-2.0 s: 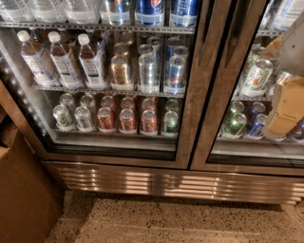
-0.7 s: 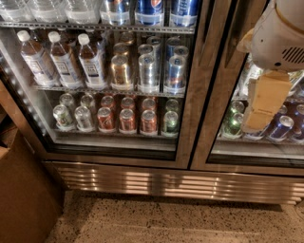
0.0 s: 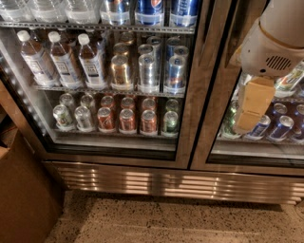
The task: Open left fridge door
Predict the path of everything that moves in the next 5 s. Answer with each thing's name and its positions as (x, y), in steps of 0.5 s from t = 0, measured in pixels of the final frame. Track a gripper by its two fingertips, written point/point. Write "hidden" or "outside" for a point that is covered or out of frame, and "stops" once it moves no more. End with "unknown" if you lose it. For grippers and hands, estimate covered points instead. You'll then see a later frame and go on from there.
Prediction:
robot gripper: (231, 62)/(238, 131) (231, 61)/(238, 130) (236, 61)/(249, 129) (240, 62)/(262, 129) (237, 59)/(267, 127) (234, 55)/(267, 125) (231, 54)/(262, 122) (211, 51)/(245, 122) (210, 51)/(244, 122) (206, 48)/(240, 119) (206, 47)/(238, 118)

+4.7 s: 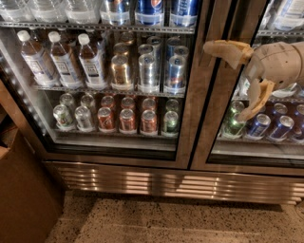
robot gripper: (205, 47)/(238, 118) (207, 46)/(238, 117) (214, 44)/(242, 117) (219, 42)/(243, 117) (219, 40)/(235, 118) (219, 37)/(234, 117) (219, 34)/(234, 116) (219, 34)/(235, 115) (219, 34)/(235, 115) (242, 38)/(249, 119) (245, 40)/(250, 120)

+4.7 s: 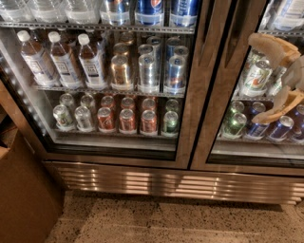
steel-framed glass fridge door: (109, 78) (109, 78) (109, 78) (109, 78) (109, 78) (109, 78) (109, 78) (115, 78) (134, 78) stops
robot gripper: (250, 39)/(253, 120) (242, 40)/(248, 121) (235, 40)/(243, 121) (228, 40)/(238, 122) (222, 40)/(234, 122) (223, 37)/(229, 119) (224, 34)/(223, 116) (228, 31)/(221, 114) (237, 30)/(222, 112) (238, 31)/(219, 92) (238, 31)/(221, 70)

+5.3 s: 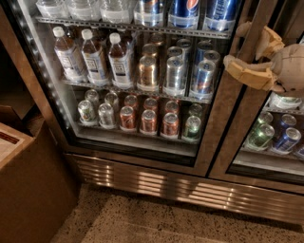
steel-framed glass fridge door: (134, 78) (134, 78) (134, 78) (134, 78) (134, 78) (134, 78) (135, 77) (136, 77) (138, 78) (139, 79) (105, 87)
robot gripper: (237, 31)/(226, 60) (237, 32)/(228, 58) (237, 33)/(229, 57) (236, 33)/(230, 57) (236, 34)/(230, 56) (236, 34)/(230, 56) (232, 37)/(229, 56) (228, 40)/(228, 56) (231, 43)/(229, 55) (234, 46)/(230, 54) (225, 52)/(224, 57)

